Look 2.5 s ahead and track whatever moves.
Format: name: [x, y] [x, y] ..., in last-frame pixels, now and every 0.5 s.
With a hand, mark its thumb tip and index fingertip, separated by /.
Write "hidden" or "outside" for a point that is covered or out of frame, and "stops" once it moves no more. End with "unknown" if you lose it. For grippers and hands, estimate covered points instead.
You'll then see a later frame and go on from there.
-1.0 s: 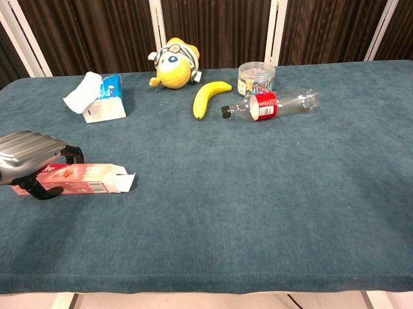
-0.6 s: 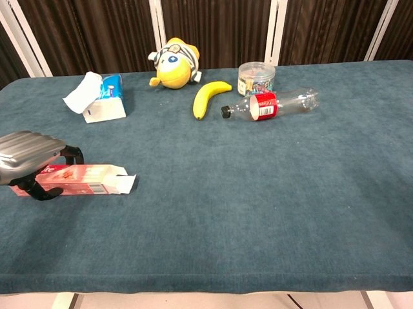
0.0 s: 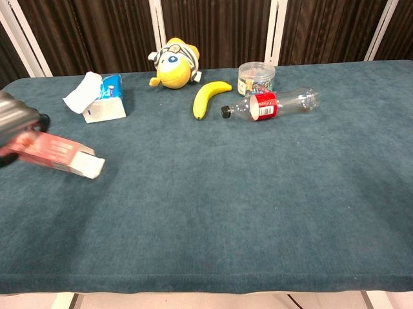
pink toothpaste box: [46, 152] [5, 126] [10, 79] [29, 55] [48, 169] [48, 192]
pink toothpaste tube: hidden [32, 138] [68, 139] [126, 160] stops
left robot hand: [17, 156]/[43, 133] outside outside outside [34, 182]/[58, 152] [23, 199]/[57, 142]

